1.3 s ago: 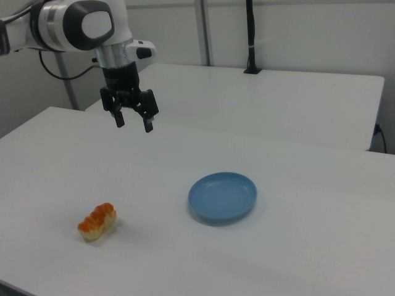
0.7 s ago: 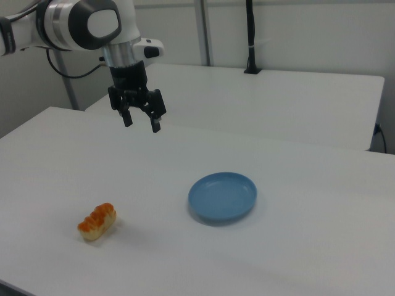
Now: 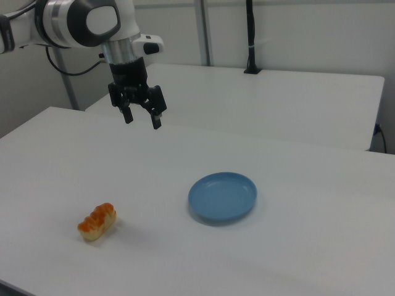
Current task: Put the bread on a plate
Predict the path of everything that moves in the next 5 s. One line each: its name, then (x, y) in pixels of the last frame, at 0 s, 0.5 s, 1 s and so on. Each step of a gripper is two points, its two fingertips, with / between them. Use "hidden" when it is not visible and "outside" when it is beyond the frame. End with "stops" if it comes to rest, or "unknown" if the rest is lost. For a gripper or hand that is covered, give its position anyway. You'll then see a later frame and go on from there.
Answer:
bread roll with orange top: (97, 221) (97, 221) (97, 221) (97, 221) (97, 221) (101, 213) (114, 186) (130, 161) (182, 171) (215, 180) (223, 189)
gripper: (157, 128)/(131, 123) (151, 132)/(125, 126) (131, 150)/(105, 145) (117, 177)/(92, 171) (98, 205)/(73, 201) (106, 222)/(83, 218) (101, 220)/(96, 219) (133, 163)/(129, 163) (194, 174)/(191, 173) (221, 188)/(215, 186) (231, 192)/(211, 187)

